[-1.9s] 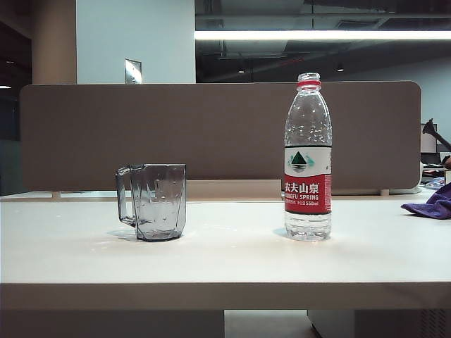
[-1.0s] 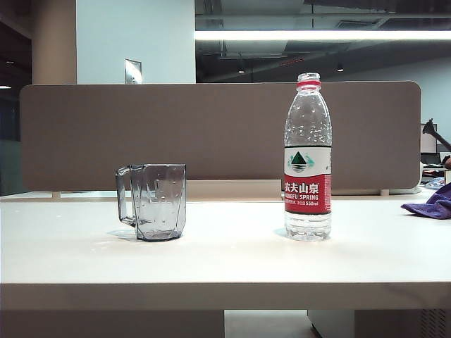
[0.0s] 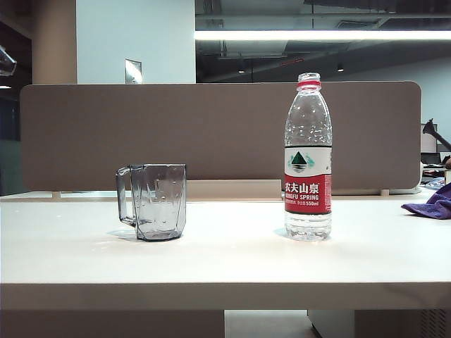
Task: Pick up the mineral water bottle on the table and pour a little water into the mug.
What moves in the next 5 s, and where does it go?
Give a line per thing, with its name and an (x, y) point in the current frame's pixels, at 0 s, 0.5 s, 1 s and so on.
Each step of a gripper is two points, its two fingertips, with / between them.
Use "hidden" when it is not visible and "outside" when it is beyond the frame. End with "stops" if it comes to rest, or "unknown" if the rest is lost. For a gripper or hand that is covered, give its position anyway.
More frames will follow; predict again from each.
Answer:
robot's right gripper: outside outside outside outside outside outside outside (404, 105)/(413, 107) (383, 138)/(418, 145) (339, 140)/(386, 148) (301, 161)/(344, 168)

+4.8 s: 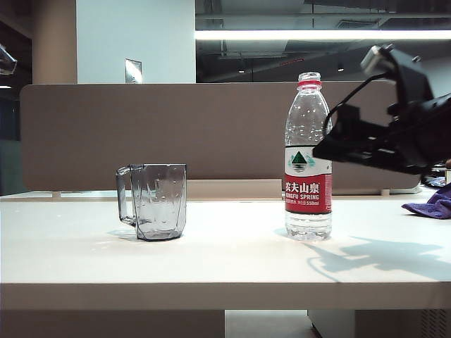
clear water bottle with red label: (308, 160) (303, 160) (300, 160) (302, 160) (284, 145) (264, 131) (255, 135) (244, 135) (234, 128) (227, 124) (228, 125)
robot's right gripper: (316, 152)/(361, 160) (281, 166)/(323, 173) (273, 170)/(314, 175) (278, 175)/(311, 179) (281, 176)/(306, 177) (254, 154)/(276, 145) (249, 155)/(259, 134) (252, 154)/(257, 130) (247, 150)/(247, 126) (240, 145)/(240, 120) (242, 143)/(237, 117)

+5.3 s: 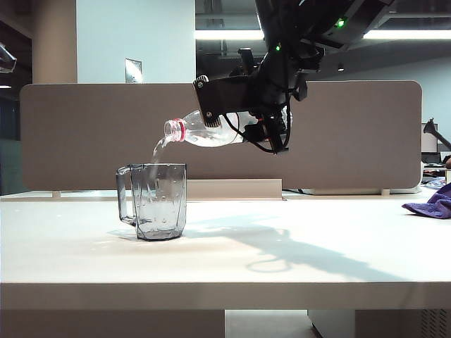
clear water bottle with red label: (229, 127) (233, 117) (230, 120) (232, 125) (238, 146) (244, 159) (246, 159) (243, 159) (236, 159) stops
robot's right gripper: (244, 142)/(236, 117) (244, 125)/(237, 100) (243, 140)/(240, 115) (217, 141)/(233, 127) (213, 167)/(240, 161) (225, 173)/(249, 172) (226, 172)/(251, 173) (222, 190)/(260, 191) (209, 193)/(255, 194) (228, 182)/(276, 182) (312, 135)/(316, 135)

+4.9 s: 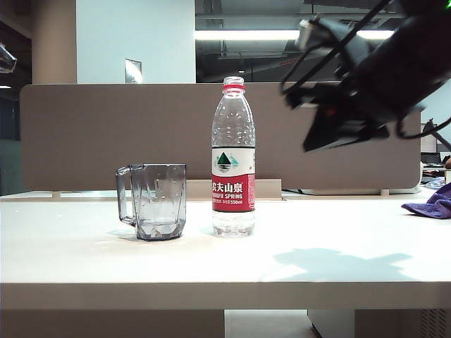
robot's left gripper: (12, 67)/(12, 67) (12, 67)/(12, 67) (12, 67)/(12, 67) (12, 67)/(12, 67) (12, 67)/(12, 67) (11, 66)/(11, 66) (11, 66)/(11, 66) outside outside outside outside
robot's right gripper: (301, 147)/(307, 147) (358, 103)/(359, 103) (396, 131)/(396, 132) (417, 142)/(418, 142) outside outside outside outside outside outside outside

